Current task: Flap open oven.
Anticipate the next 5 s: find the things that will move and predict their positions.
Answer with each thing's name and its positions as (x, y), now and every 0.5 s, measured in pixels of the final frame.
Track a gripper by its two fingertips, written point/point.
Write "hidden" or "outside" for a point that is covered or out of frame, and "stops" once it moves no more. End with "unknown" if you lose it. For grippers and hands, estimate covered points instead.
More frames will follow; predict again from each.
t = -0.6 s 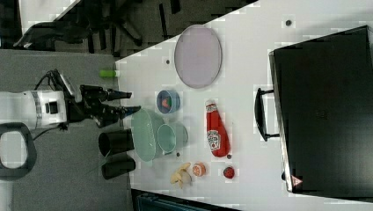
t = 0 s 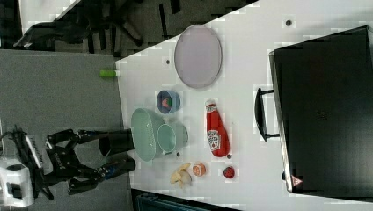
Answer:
oven door with black handle: (273, 114) (273, 114) (273, 114) (273, 114) (273, 114) (273, 114) (272, 114) (272, 114) (270, 114) (267, 113) (265, 112)
robot gripper: (112, 135)/(122, 167) (134, 141)/(144, 160) (156, 147)/(167, 153) (184, 146)/(193, 145) (224, 130)/(231, 131) (254, 129)/(260, 128) (268, 127)/(274, 125) (271, 123)/(276, 122) (267, 122)/(272, 121) (259, 121)/(264, 120) (250, 119)/(255, 119)

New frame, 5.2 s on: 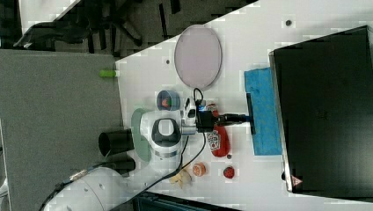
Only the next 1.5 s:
robot gripper: (247, 119)/(252, 119) (233, 110)/(238, 110) (215, 102)/(221, 103) (154, 108)/(158, 112)

